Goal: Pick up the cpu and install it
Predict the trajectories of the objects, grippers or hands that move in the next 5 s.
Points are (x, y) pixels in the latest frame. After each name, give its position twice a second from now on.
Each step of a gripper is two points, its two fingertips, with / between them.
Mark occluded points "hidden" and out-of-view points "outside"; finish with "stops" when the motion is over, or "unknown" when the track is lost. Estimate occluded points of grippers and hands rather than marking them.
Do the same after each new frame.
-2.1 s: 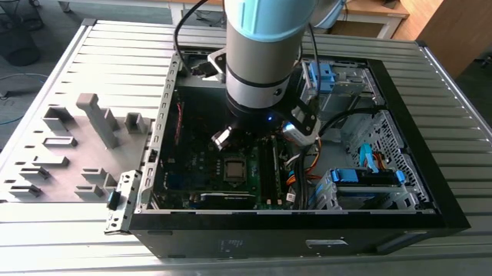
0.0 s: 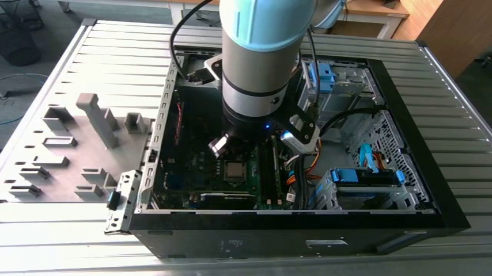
gripper: (245, 156)/(244, 156) (244, 156)/(244, 156) (244, 155)/(243, 156) (243, 155)/(243, 155) (243, 151)/(243, 152) (244, 147)/(243, 148) (244, 146)/(244, 146) (245, 144)/(245, 145) (247, 142)/(247, 142) (250, 139)/(249, 139) (252, 136)/(252, 136)

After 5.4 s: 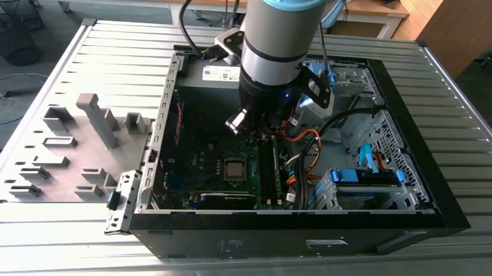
gripper: (254, 134)/(254, 134) (256, 131)/(256, 131) (256, 130)/(255, 130) (255, 130)/(255, 131) (254, 132)/(254, 132) (254, 133)/(253, 134) (253, 135)/(253, 135) (252, 137)/(252, 137) (251, 140)/(251, 140) (251, 143)/(251, 143) (251, 146)/(251, 146)

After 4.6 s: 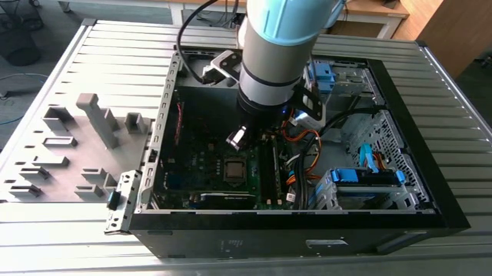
gripper: (251, 144)/(251, 144) (251, 146)/(251, 146) (251, 148)/(251, 148) (250, 150)/(250, 150) (250, 152)/(250, 152) (249, 154)/(249, 154) (248, 157)/(248, 157) (247, 160)/(247, 160) stops

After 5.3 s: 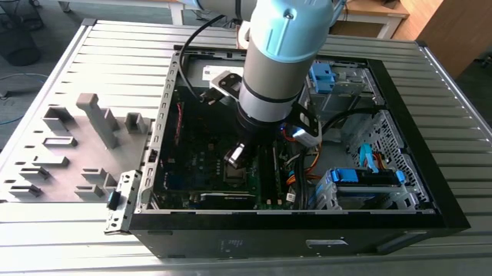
gripper: (247, 163)/(247, 164) (247, 164)/(247, 164) (247, 164)/(247, 165) (247, 165)/(247, 165) (248, 165)/(247, 166) (248, 166)/(247, 167) (247, 168)/(247, 169) (247, 171)/(247, 171) (248, 173)/(248, 173) stops

